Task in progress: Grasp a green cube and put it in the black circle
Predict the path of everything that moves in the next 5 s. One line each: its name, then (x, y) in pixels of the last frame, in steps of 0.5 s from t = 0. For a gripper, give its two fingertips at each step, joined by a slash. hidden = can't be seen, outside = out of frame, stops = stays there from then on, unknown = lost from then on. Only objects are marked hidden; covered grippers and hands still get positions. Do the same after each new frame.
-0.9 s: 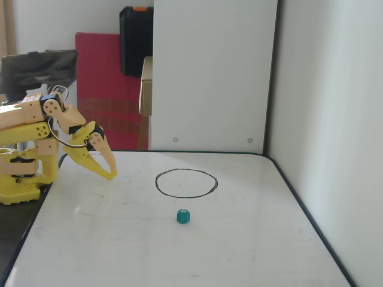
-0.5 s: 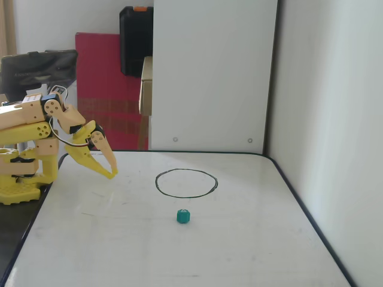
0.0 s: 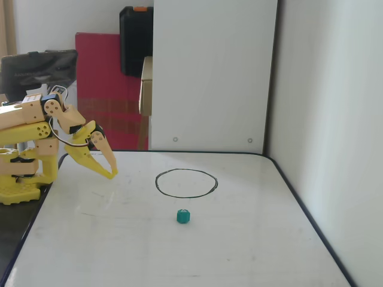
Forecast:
green cube: (183, 216) (183, 216) (183, 216) (183, 216) (183, 216) (183, 216) (183, 216) (181, 216) (185, 189) (180, 166) (178, 160)
gripper: (115, 176)/(115, 175) (113, 143)/(113, 143) (144, 115)/(152, 109) (171, 157)/(181, 152) (176, 194)/(189, 190) (179, 207)/(192, 203) (176, 218)/(189, 215) (176, 220)/(181, 218) (187, 172)/(191, 170) (171, 132)/(175, 130) (177, 170)/(180, 169)

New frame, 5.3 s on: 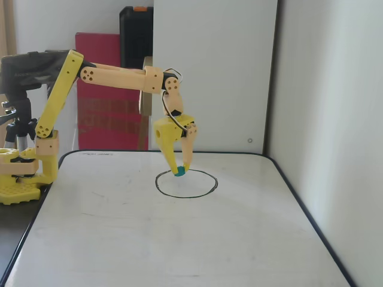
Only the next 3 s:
green cube: (180, 171) (181, 172) (185, 176) (189, 179) stops
gripper: (178, 174)/(181, 173) (179, 174)/(183, 173) (181, 175)/(188, 172) (175, 123)/(176, 123) (121, 114)/(121, 114) (107, 159)/(107, 159) (113, 177)/(113, 177)

